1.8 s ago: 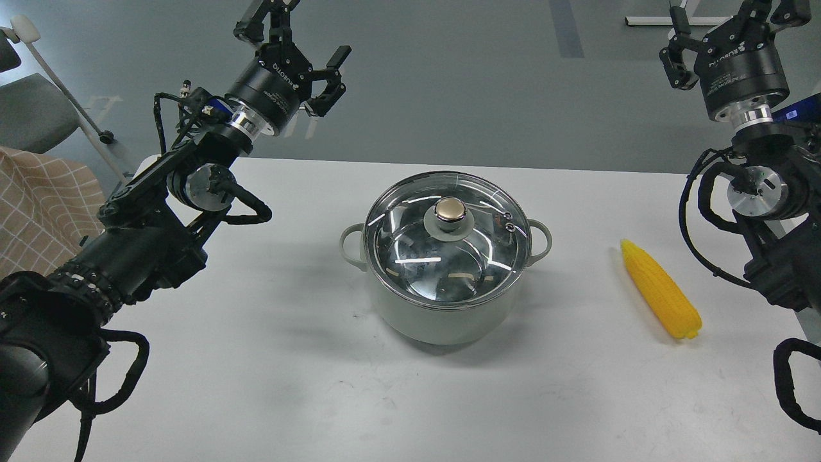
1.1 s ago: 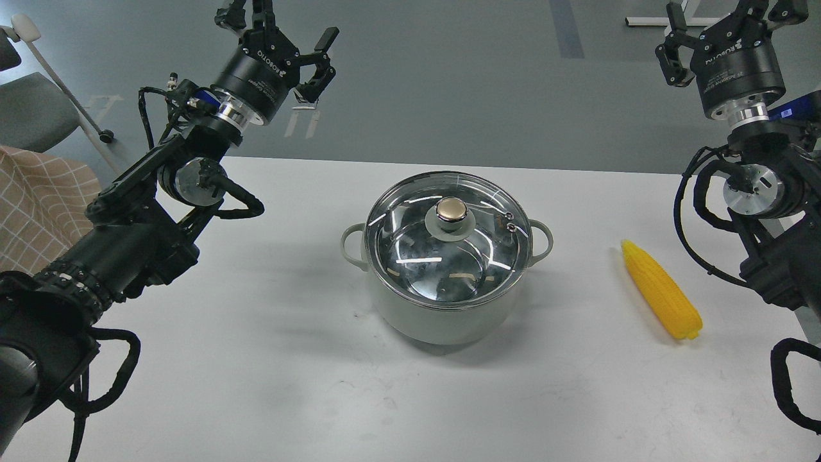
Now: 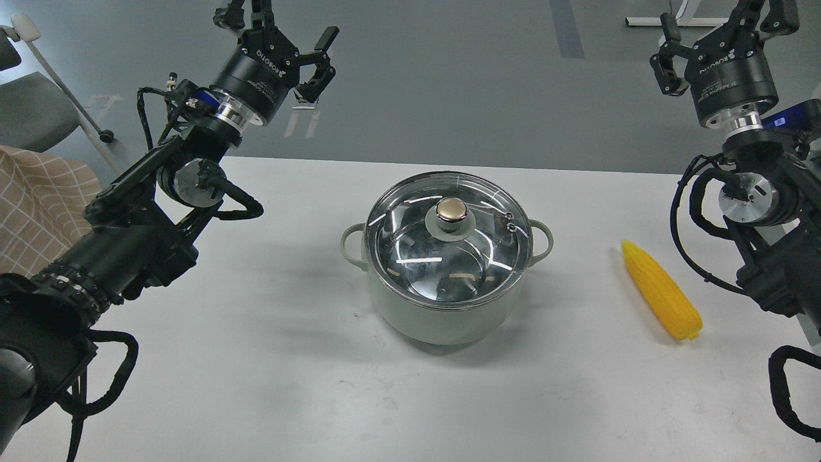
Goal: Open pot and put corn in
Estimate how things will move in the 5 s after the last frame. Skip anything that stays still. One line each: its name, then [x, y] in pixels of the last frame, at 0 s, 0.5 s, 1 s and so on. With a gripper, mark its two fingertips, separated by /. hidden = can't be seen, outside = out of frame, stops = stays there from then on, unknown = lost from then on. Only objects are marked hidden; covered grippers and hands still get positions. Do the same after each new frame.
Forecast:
glass lid with brass knob: [448, 237] [448, 237] [448, 237] [448, 237] [448, 237] [448, 237] [448, 237] [448, 237] [448, 237] [448, 236] [441, 210]
robot's left gripper: outside/[331, 28] outside/[301, 36] outside/[307, 44] outside/[313, 50] outside/[317, 28] outside [479, 151]/[447, 102] [487, 219]/[461, 171] [476, 232]/[455, 196] [471, 220]/[460, 202] [470, 207]/[463, 194]
robot's right gripper: outside/[665, 14] outside/[664, 29] outside/[658, 41] outside/[657, 49] [700, 12]/[648, 61] [703, 26]/[653, 74] [700, 31]/[650, 78] [701, 32]/[651, 79] [697, 35]/[649, 82] stops

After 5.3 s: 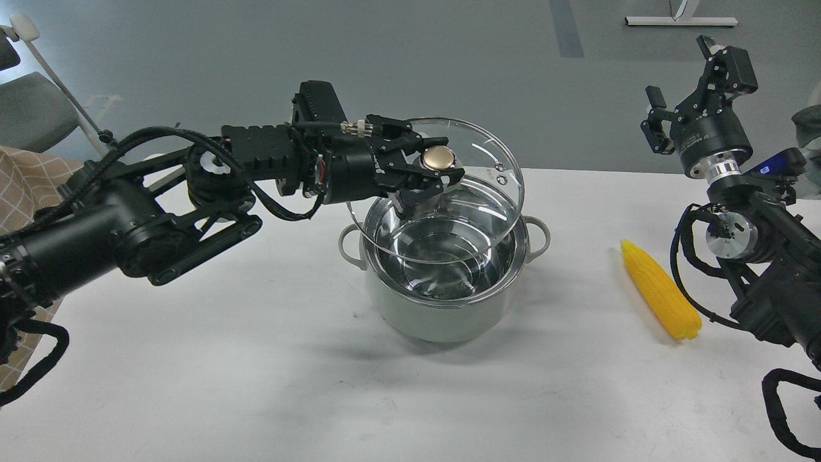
glass lid with brass knob: [436, 191] [270, 150] [203, 236] [207, 259] [215, 272] [223, 286] stops
yellow corn cob: [662, 290] [662, 290] [662, 290] [662, 290] [662, 290] [662, 290] [662, 290] [662, 290] [662, 290] [662, 290] [653, 227]
robot's left gripper: [460, 172]/[452, 158] [286, 132]/[276, 118] [216, 209]/[205, 198] [223, 254]/[212, 246] [236, 267]/[206, 248] [216, 197]/[177, 181] outside outside outside/[270, 4] stops
robot's right gripper: [698, 41]/[650, 88] [700, 38]/[651, 85] [698, 40]/[650, 86] [698, 44]/[650, 90] [698, 46]/[650, 92] [709, 41]/[660, 88] outside/[653, 51] [660, 146]/[699, 149] [657, 258]/[699, 248] [644, 289]/[681, 281] [647, 290]/[653, 288]

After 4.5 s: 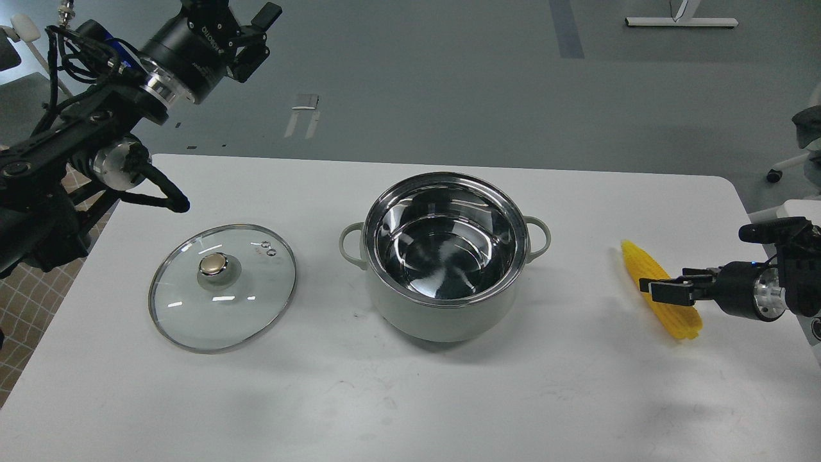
yellow corn cob: [662, 290] [652, 222] [642, 153] [602, 121] [482, 187] [460, 222] [445, 239] [444, 249] [444, 258] stops
robot's left gripper: outside/[273, 5] outside/[273, 8] outside/[276, 7] outside/[285, 7] outside/[290, 9] outside/[289, 8] outside/[286, 2] outside outside outside outside
robot's right gripper: [644, 290]/[680, 282] [648, 289]/[651, 288] [657, 244]/[659, 243] [594, 100]/[597, 97] [479, 186]/[482, 183] [452, 225]/[455, 221] [443, 243]/[447, 238] [434, 257]/[447, 241] [431, 260]/[457, 226] [441, 90]/[482, 66] outside

